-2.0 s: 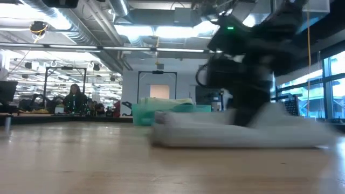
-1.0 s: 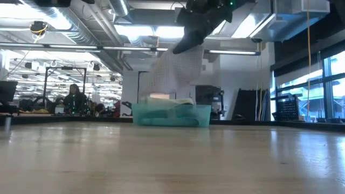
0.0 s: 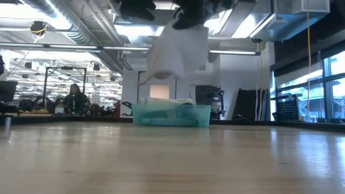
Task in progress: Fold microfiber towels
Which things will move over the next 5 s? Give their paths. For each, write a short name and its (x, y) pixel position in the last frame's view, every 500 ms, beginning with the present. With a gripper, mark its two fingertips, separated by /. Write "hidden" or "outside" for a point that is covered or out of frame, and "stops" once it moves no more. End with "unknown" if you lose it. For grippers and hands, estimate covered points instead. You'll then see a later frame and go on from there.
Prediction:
white waffle-weave towel: (177, 50) (177, 30) (178, 24) (179, 24) (179, 26) (148, 39) (128, 37) (115, 24) (96, 4) (104, 4) (113, 4)
robot's left gripper: (154, 17)/(155, 8) (159, 15)/(160, 6) (165, 21)/(163, 10) (168, 23)/(164, 8) (156, 24)/(156, 23) (154, 19)/(154, 19) (136, 1)/(136, 1) outside outside outside outside
robot's right gripper: (173, 31)/(173, 32) (176, 5)/(175, 6) outside/(176, 1) outside/(176, 1) (178, 3)/(177, 4) (187, 18)/(183, 26) (179, 30)/(177, 35) outside outside outside outside

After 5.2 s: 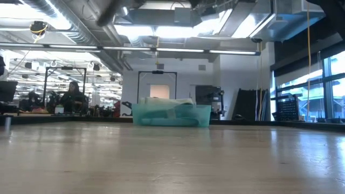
white waffle-weave towel: (116, 4) (133, 22) (147, 71) (157, 75) (167, 79) (175, 84) (174, 91) (173, 95) (173, 97) (173, 99) (172, 101)
robot's left gripper: outside outside (129, 35)/(129, 35) (146, 51)/(146, 51) (151, 61)/(151, 61) (150, 73)/(150, 73) (144, 90)/(144, 90) (150, 91)/(150, 91) (155, 89)/(155, 90) (165, 74)/(165, 73) (144, 102)/(144, 102)
robot's right gripper: outside (137, 14)/(136, 15) (168, 51)/(168, 51) (185, 63)/(185, 63) (192, 68)/(192, 68) (205, 82)/(205, 83) (198, 95)/(198, 95) (200, 96)/(199, 96) (202, 97)/(202, 97) (190, 73)/(190, 75) (186, 107)/(186, 107)

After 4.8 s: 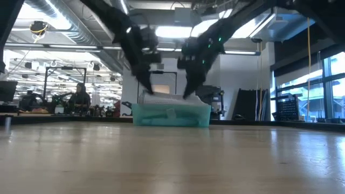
robot's left gripper: (156, 90)/(156, 90) (144, 93)/(144, 93) (137, 32)/(137, 31) (117, 16)/(117, 16) (104, 37)/(104, 37) (97, 26)/(97, 26) (98, 47)/(98, 47) (97, 50)/(97, 50) stops
robot's right gripper: (182, 94)/(182, 94) (186, 94)/(186, 94) (209, 43)/(209, 44) (239, 45)/(239, 46) (255, 58)/(255, 59) (259, 47)/(259, 48) (262, 62)/(261, 63) (265, 75)/(264, 76) stops

